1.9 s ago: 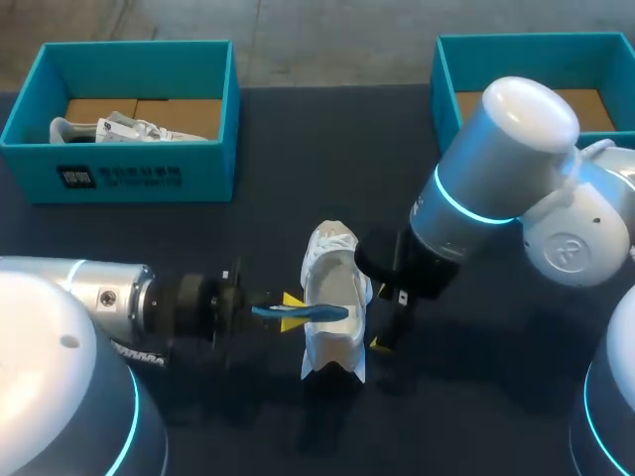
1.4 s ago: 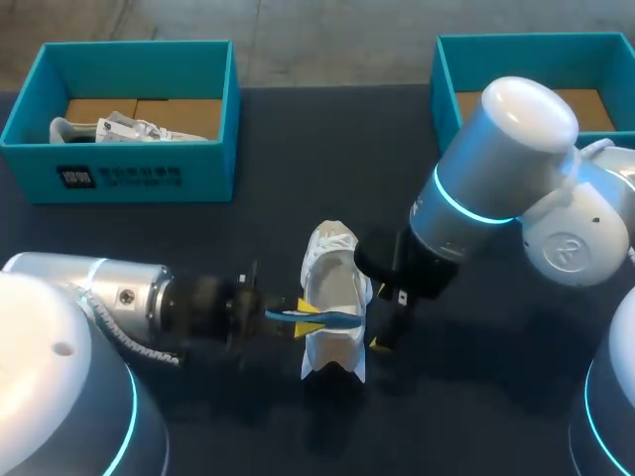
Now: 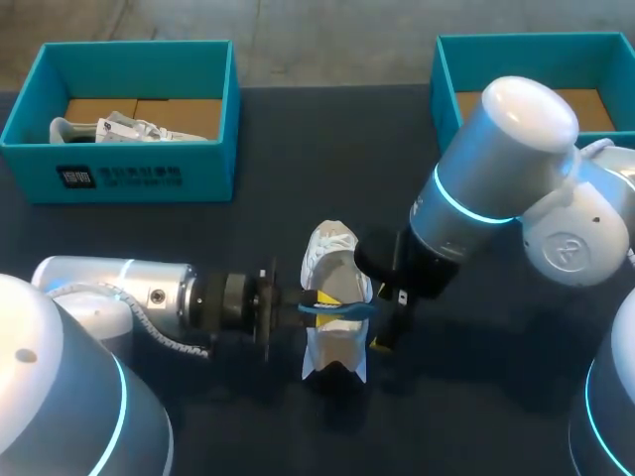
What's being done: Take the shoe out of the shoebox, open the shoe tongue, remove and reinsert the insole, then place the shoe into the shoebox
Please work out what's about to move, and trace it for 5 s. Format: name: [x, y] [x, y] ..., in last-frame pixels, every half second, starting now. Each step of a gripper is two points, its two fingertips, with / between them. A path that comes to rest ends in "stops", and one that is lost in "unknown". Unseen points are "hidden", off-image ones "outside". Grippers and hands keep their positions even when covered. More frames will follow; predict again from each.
black and blue insole: [337, 311] [330, 312] [320, 314] [319, 314] [323, 314] [326, 313] [327, 315] [329, 320] [331, 321] [335, 320] [338, 320]
robot's left gripper: [343, 310]/[343, 314] [338, 312]/[337, 316] [326, 314]/[325, 318] [325, 316]/[324, 320] [330, 316]/[330, 320] [329, 311]/[329, 315] [330, 316]/[330, 320] [329, 316]/[329, 320] [331, 313]/[331, 316] [333, 309]/[333, 313] [336, 311]/[336, 315]

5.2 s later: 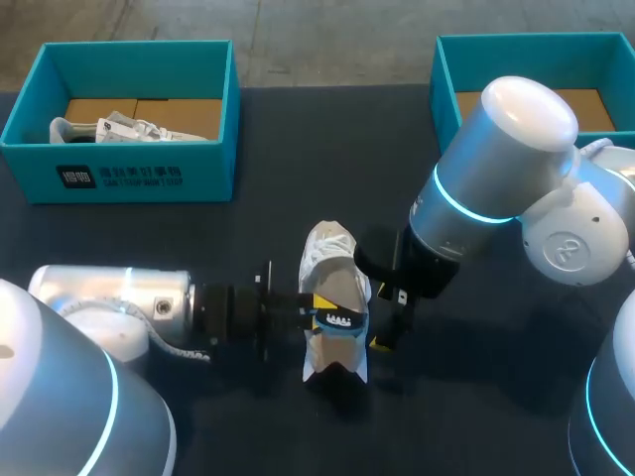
black and blue insole: [339, 319] [339, 320] [339, 320] [339, 316] [339, 313] [338, 311] [337, 310] [337, 307] [335, 299] stops
robot's left gripper: [335, 310]/[335, 315] [338, 308]/[337, 319] [347, 306]/[346, 319] [345, 310]/[344, 315] [345, 306]/[344, 310] [351, 305]/[350, 321] [348, 310]/[348, 320] [348, 316]/[348, 321] [341, 311]/[341, 315] [348, 309]/[348, 313] [346, 303]/[345, 321]

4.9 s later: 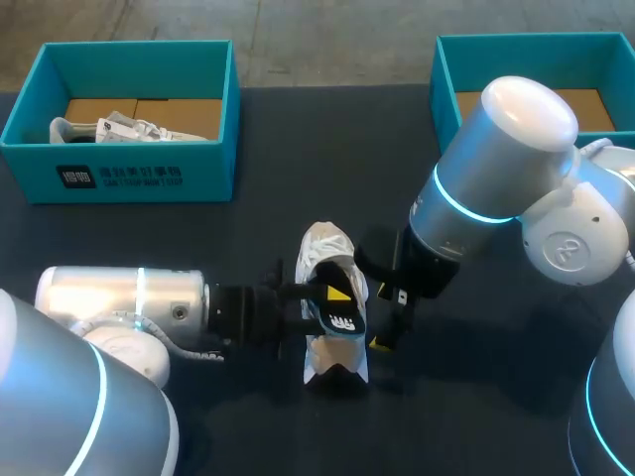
robot's left gripper: [348, 301]/[347, 320] [343, 316]/[343, 319] [343, 311]/[343, 314] [346, 307]/[345, 311] [348, 301]/[346, 319] [344, 314]/[343, 318] [344, 306]/[343, 310] [350, 302]/[348, 320] [346, 318]/[345, 322] [344, 313]/[344, 317] [351, 311]/[349, 323]

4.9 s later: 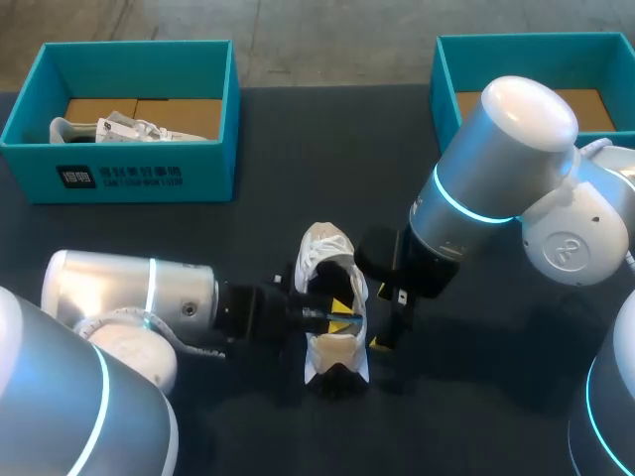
robot's left gripper: [350, 315]/[349, 320] [344, 302]/[341, 324] [333, 307]/[329, 326] [329, 301]/[320, 330] [320, 285]/[299, 330] [292, 279]/[261, 322] [263, 271]/[226, 300] [236, 273]/[234, 274] [239, 274]/[238, 274] [274, 277]/[273, 277] [298, 286]/[296, 286]
robot's right gripper: [377, 346]/[384, 301] [377, 346]/[384, 301] [377, 346]/[384, 301] [377, 346]/[384, 301] [377, 346]/[384, 301] [378, 346]/[384, 301] [426, 335]/[428, 290] [475, 325]/[474, 279] [487, 329]/[486, 282] [521, 328]/[515, 282] [525, 331]/[519, 284]

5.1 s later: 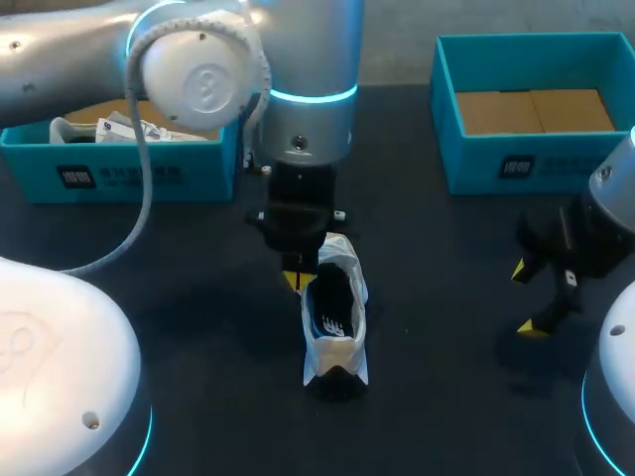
robot's left gripper: [298, 287]/[297, 287] [311, 312]/[310, 312] [310, 321]/[309, 321] [314, 329]/[313, 329] [319, 337]/[318, 337] [328, 350]/[327, 350] [324, 343]/[323, 343] [331, 357]/[330, 357] [342, 348]/[341, 348] [349, 350]/[348, 350] [335, 357]/[334, 357]

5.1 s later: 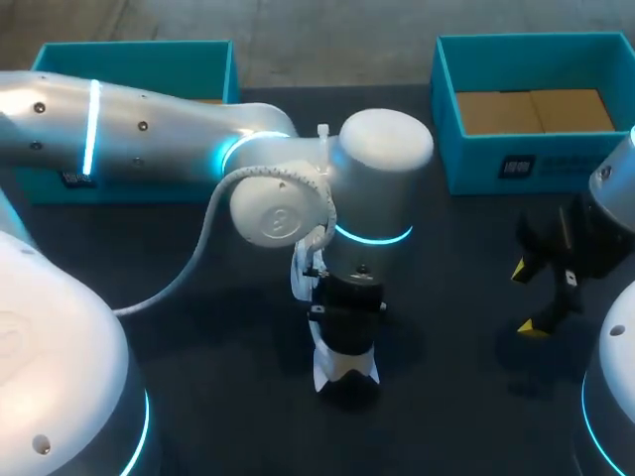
robot's left gripper: [338, 356]/[337, 356] [345, 341]/[344, 341] [339, 325]/[338, 325] [346, 317]/[334, 318] [347, 319]/[322, 323] [354, 316]/[308, 325] [358, 299]/[306, 311] [358, 303]/[305, 312] [364, 303]/[310, 312] [360, 295]/[307, 304] [359, 265]/[306, 277]

